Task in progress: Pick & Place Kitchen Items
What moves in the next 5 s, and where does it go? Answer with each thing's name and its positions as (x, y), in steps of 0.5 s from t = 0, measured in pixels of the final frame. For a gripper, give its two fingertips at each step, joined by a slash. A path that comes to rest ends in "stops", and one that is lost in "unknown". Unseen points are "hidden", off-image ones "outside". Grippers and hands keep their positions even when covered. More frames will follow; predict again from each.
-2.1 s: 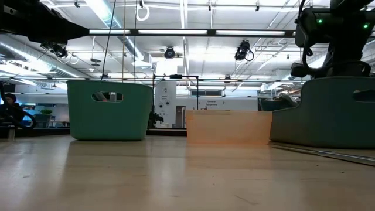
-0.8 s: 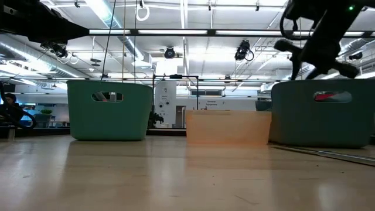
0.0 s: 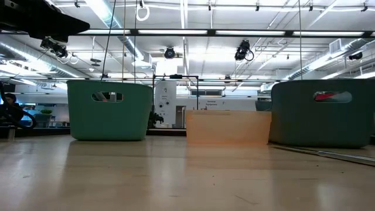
silver table knife: (329, 155) (329, 155) (329, 155) (329, 155) (329, 155) (329, 155) (329, 155) (329, 155) (329, 155) (329, 155) (313, 155)
robot's left gripper: (88, 27)/(88, 27) (88, 23)/(88, 23) (87, 17)/(86, 17) (87, 13)/(86, 13) (87, 14)/(86, 13) (87, 14)/(86, 14) (87, 16)/(86, 16) (86, 16)/(86, 15) (83, 18)/(83, 18) (83, 18)/(82, 17) (79, 14)/(78, 13)
robot's right gripper: outside outside (310, 6)/(310, 7) (311, 6)/(311, 6) (304, 3)/(304, 3) outside (255, 28)/(254, 29) (282, 56)/(288, 67) (337, 122)/(347, 121) (346, 162)/(350, 152) (347, 178)/(342, 169)

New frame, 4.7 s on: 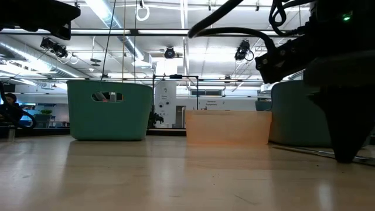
silver table knife: (329, 155) (302, 155) (296, 156) (289, 156) (277, 155) (245, 154) (226, 153) (219, 153) (214, 152) stops
robot's left gripper: (79, 14)/(78, 14) (79, 14)/(78, 13) (79, 14)/(78, 13) (83, 5)/(83, 5) (123, 22)/(123, 22) (150, 91)/(150, 91) (140, 117)/(140, 117) (135, 134)/(135, 134) (134, 152)/(134, 152) (130, 158)/(130, 158) (127, 161)/(127, 161)
robot's right gripper: (346, 167)/(344, 157) (351, 181)/(342, 173) (335, 177)/(328, 172) (323, 175)/(316, 170) (308, 173)/(302, 168) (257, 166)/(255, 163) (242, 162)/(240, 159) (233, 160)/(232, 157) (228, 158)/(226, 155) (231, 115)/(228, 115) (293, 124)/(281, 124)

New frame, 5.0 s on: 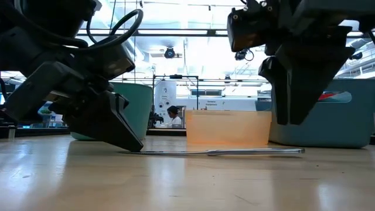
robot's left gripper: (127, 161)/(127, 161) (126, 162)/(126, 162) (126, 162)/(126, 162) (127, 162)/(127, 162) (131, 115)/(130, 116) (116, 77)/(114, 77) (124, 98)/(122, 98) (136, 131)/(123, 137) (139, 147)/(130, 151) (133, 151)/(133, 151) (132, 151)/(132, 152)
robot's right gripper: (293, 124)/(281, 124) (315, 165)/(299, 157) (288, 163)/(279, 155) (283, 163)/(279, 159) (283, 153)/(282, 151) (285, 140)/(284, 140) (282, 150)/(282, 150) (279, 153)/(279, 153) (278, 153)/(277, 153) (277, 153)/(275, 153) (280, 159)/(273, 156)

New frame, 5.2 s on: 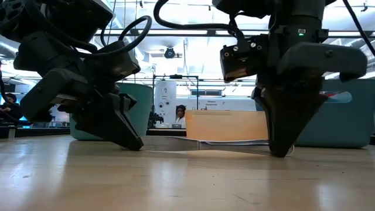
silver table knife: (208, 145) (205, 144) (203, 122) (200, 47) hidden hidden hidden hidden hidden (212, 94) (213, 101)
robot's left gripper: (131, 152)/(131, 152) (130, 143)/(127, 144) (102, 30)/(93, 26) (68, 5)/(68, 5) (69, 9)/(66, 8) (73, 12)/(70, 10) (75, 14)/(73, 12) stops
robot's right gripper: (274, 158)/(270, 156) (269, 159)/(268, 158) (269, 140)/(268, 139) (251, 18)/(250, 20) outside (292, 4)/(291, 6) (295, 30)/(294, 31) (286, 11)/(286, 13) (253, 22)/(254, 23) (231, 75)/(232, 75) (234, 111)/(235, 111)

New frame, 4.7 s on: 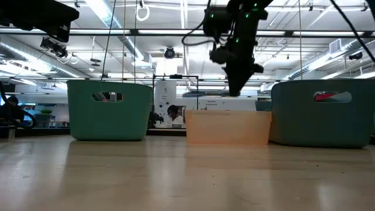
silver table knife: (212, 94) (214, 105) (215, 116) (217, 128) (216, 135) (216, 138) stops
robot's left gripper: (77, 15)/(75, 14) (75, 14)/(73, 12) (75, 14)/(73, 12) (75, 14)/(73, 12) (75, 15)/(72, 13) (75, 15)/(72, 14) (82, 22)/(80, 21) (79, 21)/(79, 21) (74, 34)/(74, 34) (81, 40)/(81, 40) (85, 44)/(85, 44)
robot's right gripper: (231, 93)/(232, 93) (235, 116)/(236, 116) (240, 116)/(241, 116) (236, 130)/(237, 129) (233, 134)/(236, 133) (229, 107)/(232, 107) outside outside (291, 19)/(290, 20) (287, 36)/(287, 36) (284, 57)/(284, 57)

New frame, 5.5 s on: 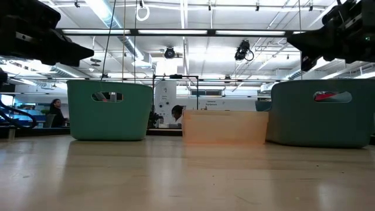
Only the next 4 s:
robot's right gripper: (287, 38)/(287, 38) (284, 64)/(284, 64) (292, 36)/(292, 36) (301, 31)/(301, 31) (299, 42)/(298, 43) stops

